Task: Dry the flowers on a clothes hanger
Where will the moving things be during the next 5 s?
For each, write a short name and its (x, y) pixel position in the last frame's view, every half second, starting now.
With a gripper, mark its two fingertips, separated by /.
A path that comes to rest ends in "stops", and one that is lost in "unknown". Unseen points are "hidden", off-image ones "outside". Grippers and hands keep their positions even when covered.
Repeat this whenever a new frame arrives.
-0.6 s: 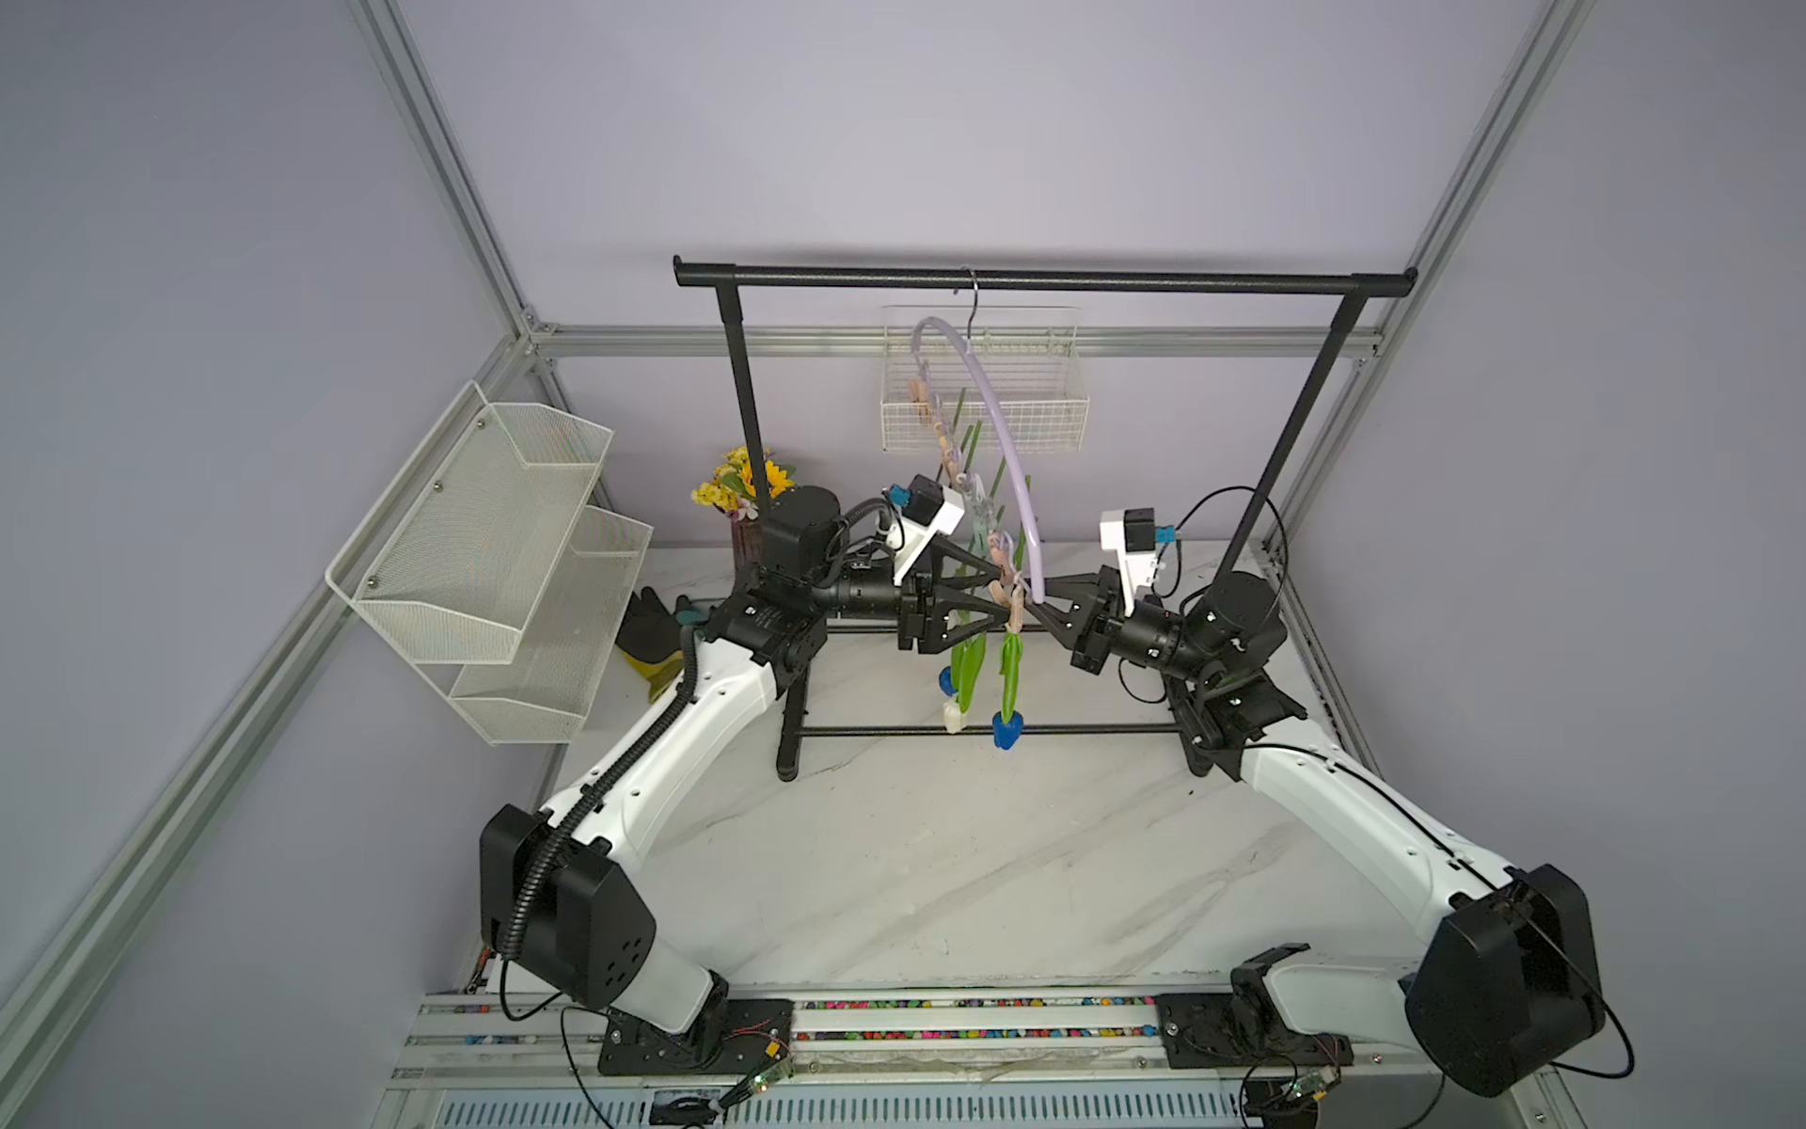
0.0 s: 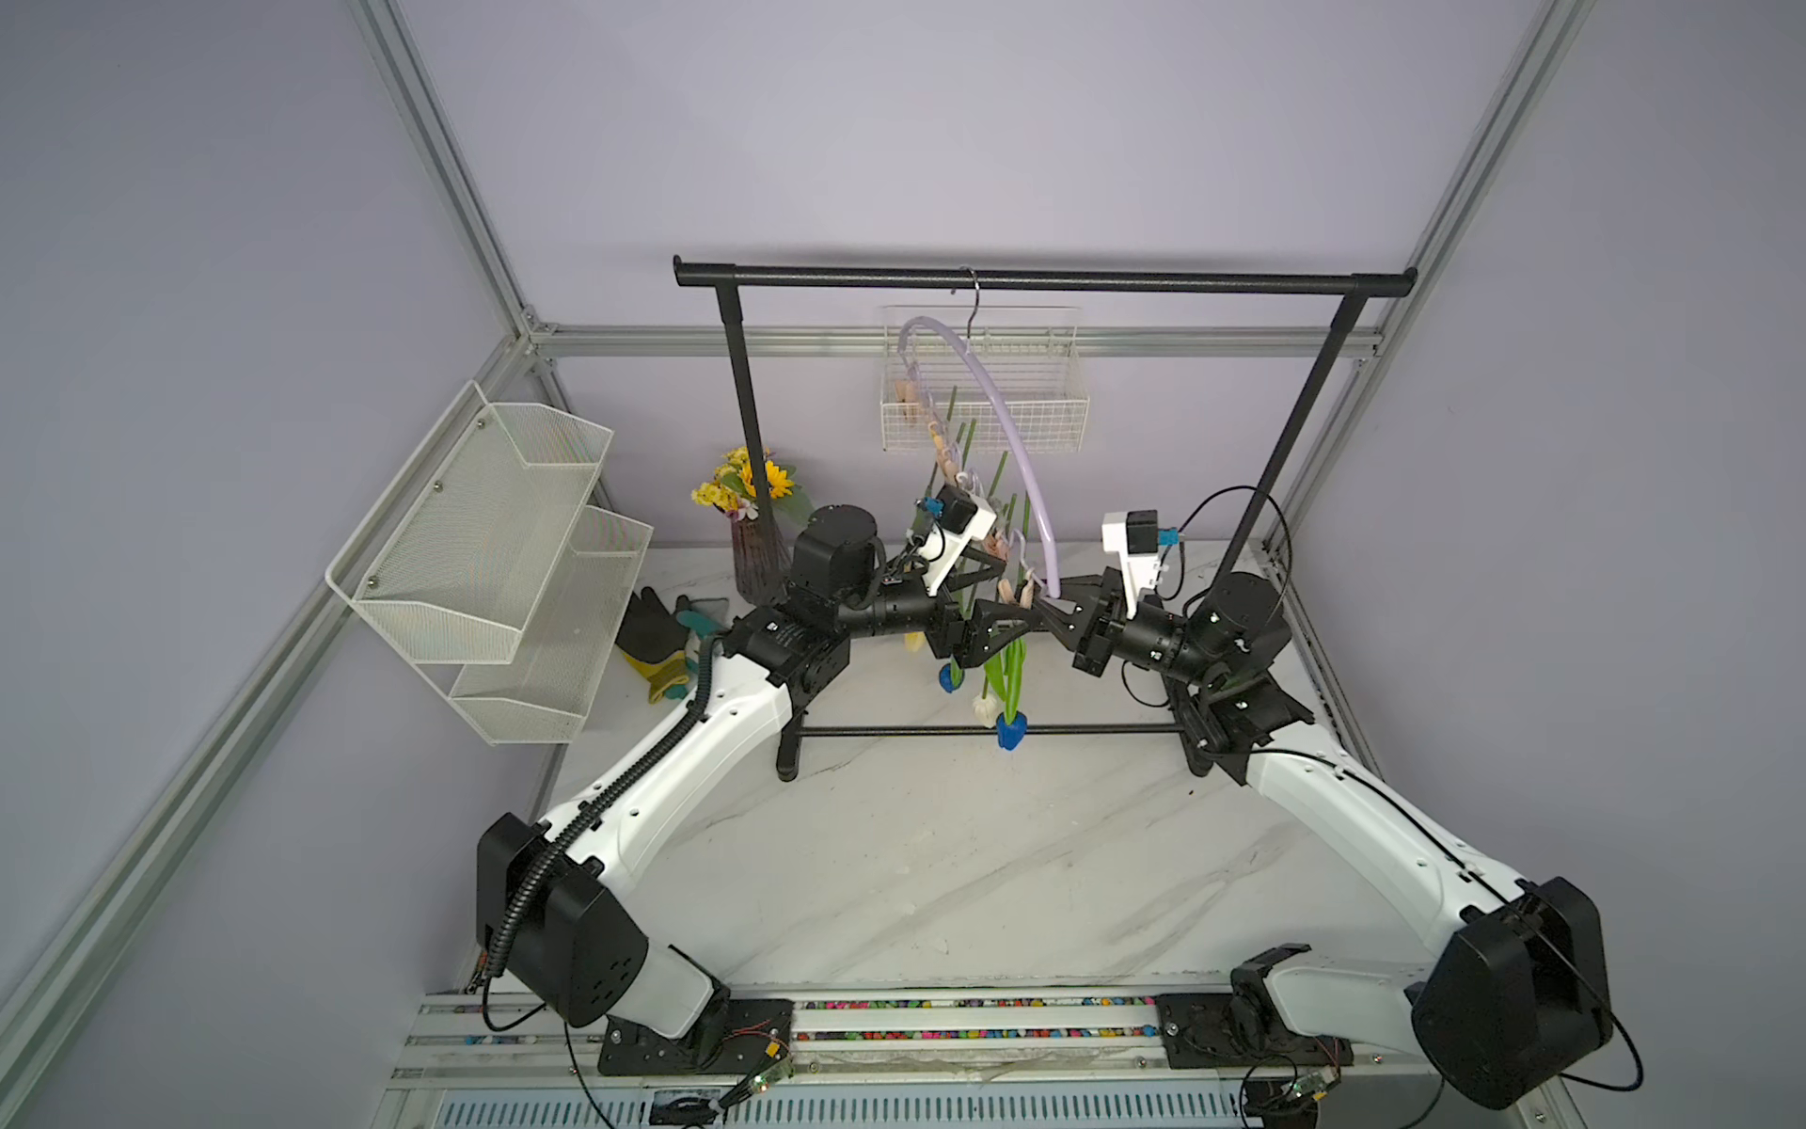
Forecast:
purple clip hanger: (979, 449) (978, 450) (976, 452) (978, 450) (979, 449) (977, 440) (972, 435) (971, 435) (971, 435) (965, 433) (937, 440)
blue tulip: (1013, 641) (1016, 639) (1019, 638) (1026, 644) (1034, 651) (1027, 679) (1000, 697) (998, 691) (990, 682) (978, 667) (972, 662)
blue tulip: (976, 587) (972, 586) (968, 584) (970, 580) (973, 577) (971, 578) (971, 570) (968, 572) (970, 568) (963, 567) (939, 591)
yellow tulip: (934, 508) (937, 508) (940, 508) (933, 508) (927, 508) (930, 504) (929, 502) (924, 500) (923, 500) (917, 500) (865, 513)
robot's left gripper: (1006, 568)/(1039, 618) (1001, 567)/(1037, 614) (1008, 579)/(1036, 609) (1016, 584)/(1032, 602) (1028, 585)/(1038, 595) (1036, 571)/(1044, 578) (1039, 561)/(1047, 566) stops
robot's right gripper: (1018, 590)/(1018, 589) (1022, 592)/(1023, 590) (1022, 593)/(1023, 591) (1024, 593)/(1025, 591) (1040, 600)/(1041, 599) (1044, 638)/(1045, 637) (1007, 660)/(1008, 658) (1013, 651)/(1014, 649) (1009, 648)/(1010, 646) (995, 631)/(996, 629) (997, 626)/(998, 625)

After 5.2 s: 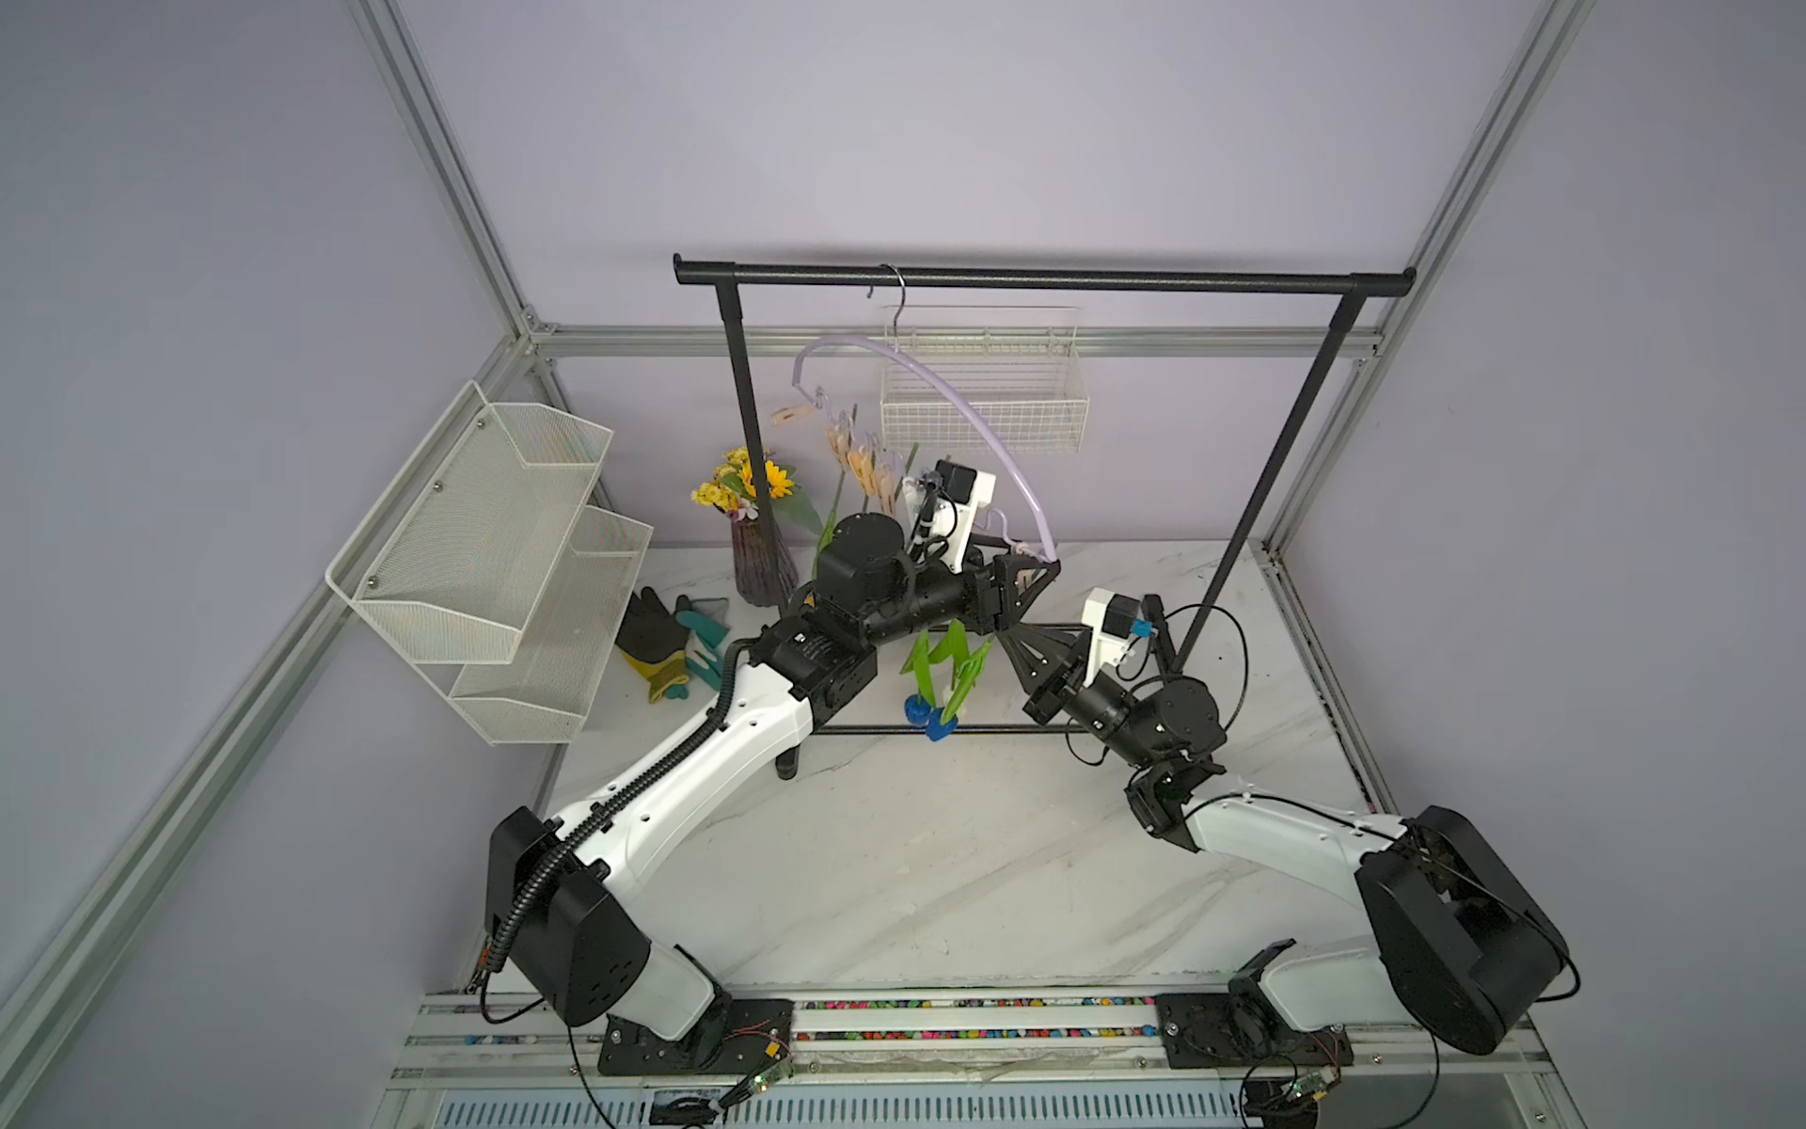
white tulip: (968, 598) (974, 596) (932, 635) (924, 625) (956, 632) (934, 628) (964, 617) (939, 626) (956, 624) stops
blue tulip: (926, 607) (940, 573) (923, 583) (909, 580) (929, 587) (913, 584) (938, 579) (911, 584) (933, 579) (916, 584) (931, 580)
yellow tulip: (832, 522) (880, 502) (857, 496) (863, 502) (886, 499) (852, 495) (878, 500) (849, 502) stops
robot's left gripper: (1022, 547)/(1058, 566) (999, 546)/(1053, 579) (949, 579)/(1013, 624) (925, 607)/(989, 652) (877, 589)/(954, 624) (795, 605)/(881, 616) (733, 675)/(813, 665) (677, 703)/(753, 684) (649, 716)/(722, 695) (665, 712)/(737, 697) (676, 690)/(747, 679)
robot's right gripper: (998, 626)/(999, 625) (1003, 629)/(1011, 621) (1011, 631)/(1027, 615) (1018, 633)/(1037, 615) (1029, 634)/(1051, 616) (1056, 637)/(1104, 613) (1106, 662)/(1185, 654) (1179, 680)/(1251, 699) (1184, 679)/(1251, 696) (1146, 688)/(1209, 694) (1143, 675)/(1204, 681)

